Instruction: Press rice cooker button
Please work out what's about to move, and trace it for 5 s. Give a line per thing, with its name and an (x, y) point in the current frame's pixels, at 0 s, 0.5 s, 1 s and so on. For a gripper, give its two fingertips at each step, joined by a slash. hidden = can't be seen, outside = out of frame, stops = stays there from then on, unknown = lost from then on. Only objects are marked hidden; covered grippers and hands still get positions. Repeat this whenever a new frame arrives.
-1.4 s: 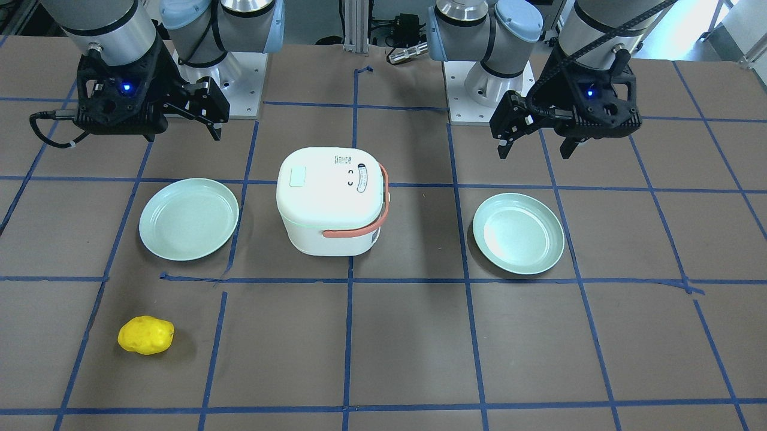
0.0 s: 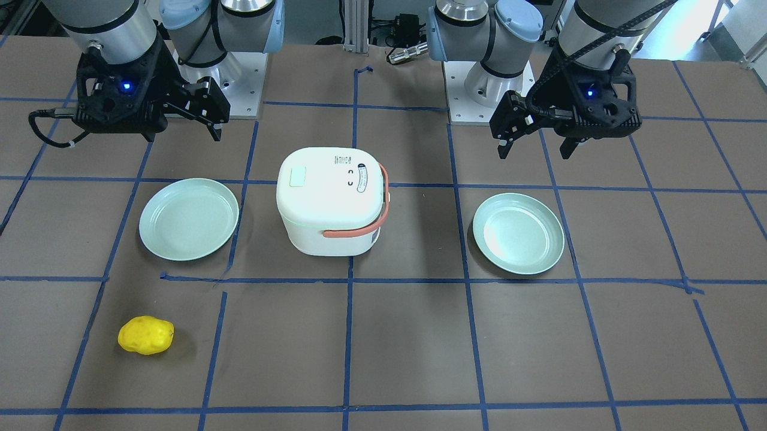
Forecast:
robot's right gripper: (216, 137)/(155, 137) (213, 138)/(153, 137) (214, 138)/(154, 137) (214, 138)/(154, 137) (214, 139)/(153, 137) (215, 141)/(157, 138) (218, 146)/(195, 145) (252, 158)/(252, 158) (279, 171)/(279, 171) (290, 171)/(290, 171) (296, 172)/(296, 172)

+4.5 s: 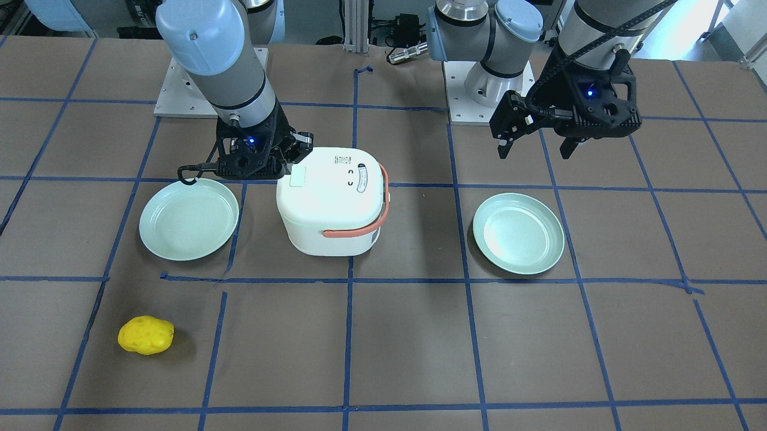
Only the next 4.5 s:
robot's right gripper: (290, 171)/(289, 171) (296, 172)/(296, 172) (296, 171)/(296, 171) (296, 171)/(296, 171) (296, 171)/(296, 171) (294, 172)/(293, 172) (280, 172)/(260, 169) (262, 171)/(204, 163) (223, 161)/(161, 157) (205, 157)/(142, 154)

